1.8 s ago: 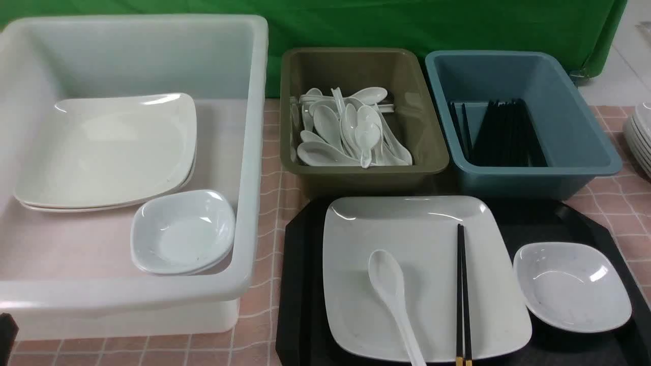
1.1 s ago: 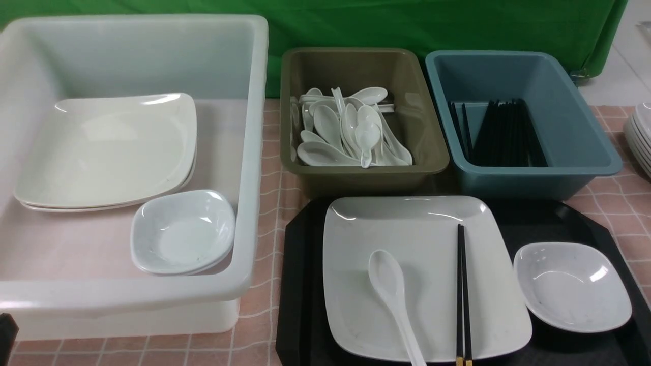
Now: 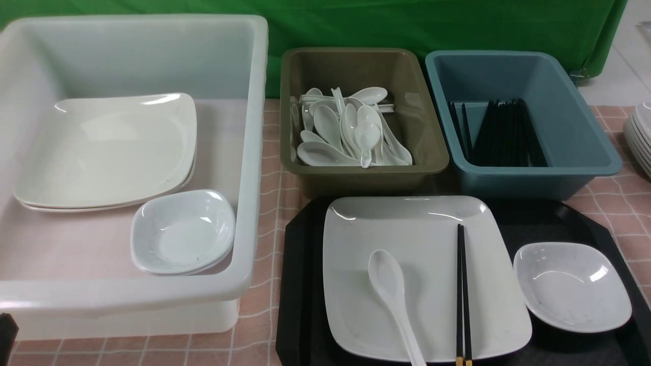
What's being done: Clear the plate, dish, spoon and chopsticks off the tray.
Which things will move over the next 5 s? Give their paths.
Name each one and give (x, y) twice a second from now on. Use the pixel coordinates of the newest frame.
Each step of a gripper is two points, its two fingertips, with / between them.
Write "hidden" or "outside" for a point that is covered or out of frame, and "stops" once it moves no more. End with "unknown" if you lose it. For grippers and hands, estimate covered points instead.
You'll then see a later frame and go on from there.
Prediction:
black chopsticks: (464, 299) (464, 299) (464, 299) (464, 299) (464, 299) (456, 301) (466, 301) (530, 208) (544, 75) (514, 115) (505, 133)
robot's right gripper: outside outside (636, 315)/(640, 315) (472, 300)/(512, 295) (427, 311)/(470, 308) (432, 308)/(457, 306) (457, 315)/(470, 312) (523, 240)/(536, 234) (544, 33)/(557, 33) (500, 113)/(523, 115) (621, 153)/(624, 153)

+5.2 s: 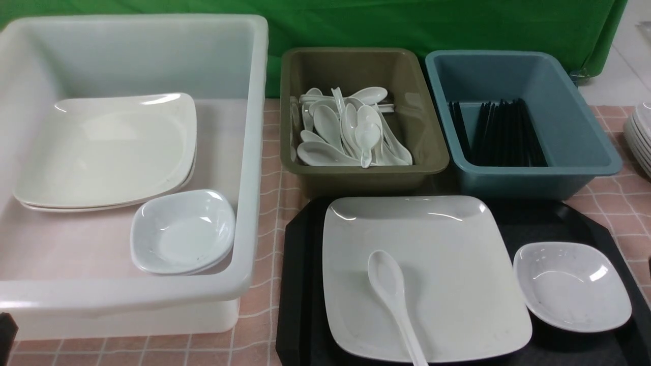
white soup spoon: (395, 303) (395, 303) (395, 303) hidden hidden hidden hidden (403, 283) (387, 225) (360, 130) (351, 115)
robot's left gripper: outside/(4, 323) (16, 314)/(18, 313) outside (82, 162)/(85, 159) (324, 264)/(327, 263) (410, 361)/(428, 364) (398, 346)/(434, 348) (402, 340)/(411, 341) (381, 132)/(391, 132) (346, 102)/(354, 102) (353, 90)/(384, 92)
robot's right gripper: outside outside (641, 343)/(644, 341) (640, 339)/(644, 336) (639, 340)/(645, 335) (637, 338)/(646, 332) stops

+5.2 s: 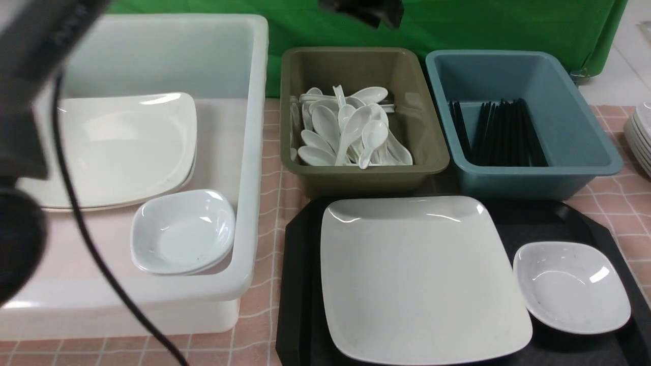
small white dish: (572, 287) (572, 287) (572, 287) (572, 287) (572, 287) (572, 287) (575, 285) (545, 246) (460, 156) (295, 139) (152, 179)
white square plate: (422, 281) (422, 281) (422, 281) (422, 281) (422, 281) (422, 281) (427, 281) (434, 281) stops
black tray: (460, 290) (460, 290) (460, 290) (460, 290) (460, 290) (460, 290) (464, 290) (471, 290) stops
robot's left gripper: (380, 13)/(393, 13) (255, 180)/(257, 181) outside outside (280, 279)/(282, 279) (262, 245)/(264, 245) (260, 251)/(262, 252) (264, 233)/(266, 233) (185, 86)/(187, 86) outside outside
robot's right gripper: (633, 341)/(650, 330) (634, 340)/(650, 329) (632, 326)/(649, 316) (650, 343)/outside outside/(616, 359) (550, 333)/(564, 298) (542, 324)/(547, 297) (561, 290)/(562, 284) (533, 159)/(539, 152) (210, 138)/(215, 130) (155, 197)/(157, 190)

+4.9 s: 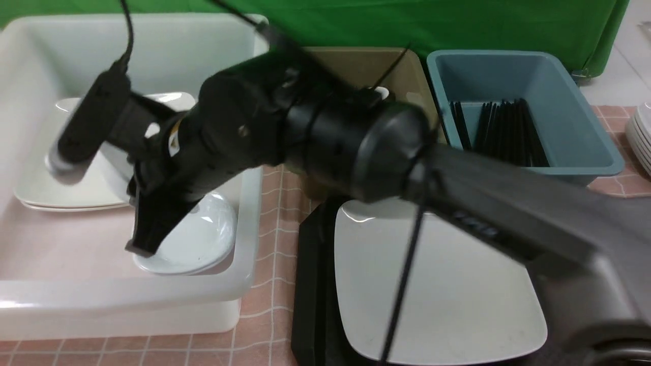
small white dish: (136, 163) (176, 211) (179, 226) stops
white square plate: (436, 281) (436, 281) (436, 281) (436, 281) (436, 281) (436, 281) (450, 279) (465, 278) (479, 277) (484, 277) (490, 278)
robot's left gripper: outside outside outside (49, 25)/(51, 24) (314, 197)/(316, 197) (379, 329)/(418, 332) (350, 351)/(401, 354) (354, 352)/(402, 354) (390, 333)/(437, 333) (393, 330)/(437, 322) (410, 331)/(422, 328)
robot's right gripper: (144, 181)/(147, 175) (174, 213)/(177, 201) (166, 182)/(178, 142) outside outside outside outside outside outside outside outside

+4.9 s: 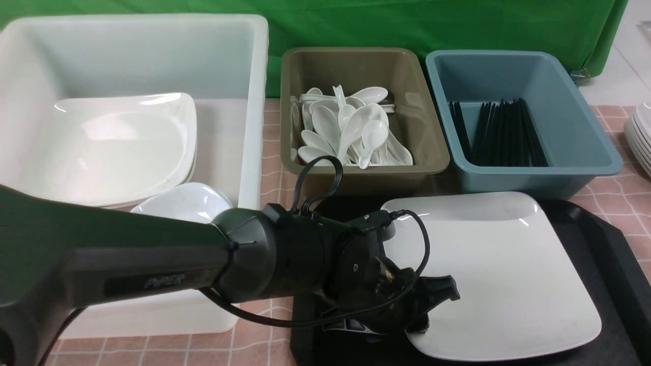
white square plate: (488, 277) (503, 287) (508, 281) (488, 247) (296, 158) (104, 69) (94, 98) (95, 109) (91, 127) (97, 137) (106, 144)
robot's left gripper: (406, 332)/(422, 328) (412, 331)/(421, 329) (427, 290)/(429, 289) (402, 236)/(405, 235) (211, 51)/(213, 48) outside outside (12, 115)/(14, 113) outside/(16, 114) outside/(1, 60) (150, 28)/(151, 28)

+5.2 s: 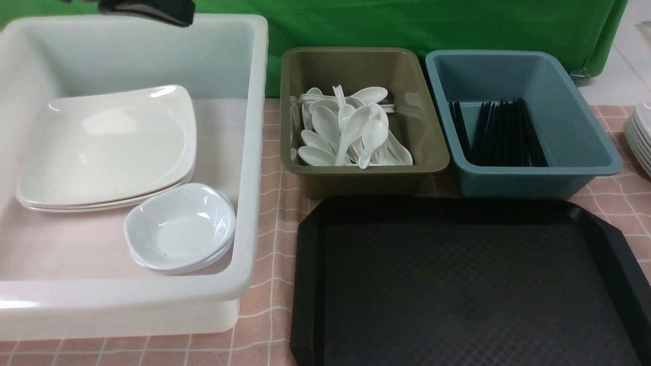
robot's left gripper: (189, 21)/(189, 21) (229, 31)/(229, 31) (243, 36)/(244, 36) (231, 42)/(232, 42) (229, 47)/(230, 47) (211, 95)/(211, 95) (174, 64)/(175, 64) (73, 196)/(73, 196) outside (18, 265)/(19, 266) outside

